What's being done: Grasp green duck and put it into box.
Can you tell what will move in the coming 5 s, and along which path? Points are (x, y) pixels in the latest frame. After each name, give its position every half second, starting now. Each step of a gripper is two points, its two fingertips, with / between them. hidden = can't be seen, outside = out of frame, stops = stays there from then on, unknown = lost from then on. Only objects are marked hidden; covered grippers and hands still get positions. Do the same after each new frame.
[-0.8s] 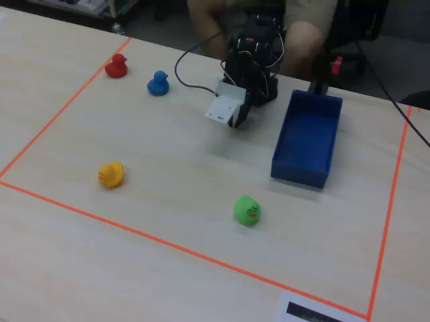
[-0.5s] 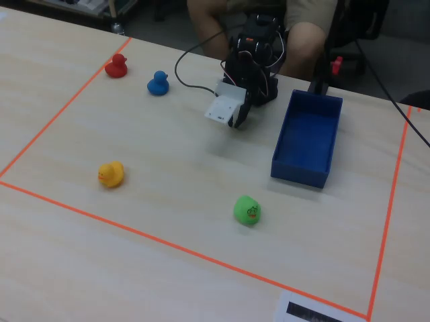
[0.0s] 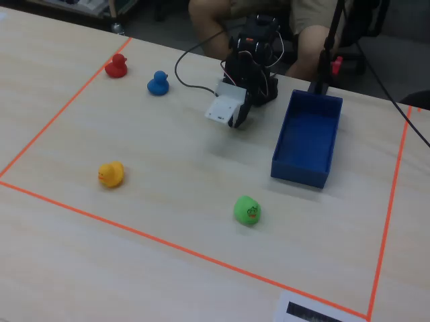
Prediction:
green rubber duck: (247, 211) (247, 211) (247, 211) (247, 211) (247, 211) (247, 211) (247, 211) (247, 211) (247, 210) (253, 199) (295, 149)
black robot gripper: (230, 127)/(236, 128) (230, 127)/(236, 128) (230, 127)/(236, 128) (230, 127)/(236, 128) (229, 126)/(234, 128) (227, 121)/(240, 126) (231, 146)/(250, 153) (235, 179)/(261, 187) (237, 201)/(260, 208) (244, 195)/(256, 201) (285, 148)/(297, 152)

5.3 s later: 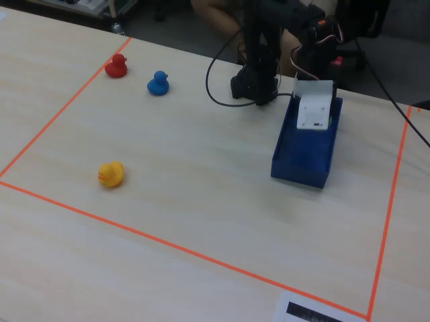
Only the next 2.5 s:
green rubber duck: (319, 119) (315, 143) stops
black robot gripper: (310, 120)/(322, 123) (291, 133)/(312, 136) (209, 101)/(216, 100) (217, 110)/(224, 110) (225, 119)/(232, 120) (232, 127)/(240, 129)

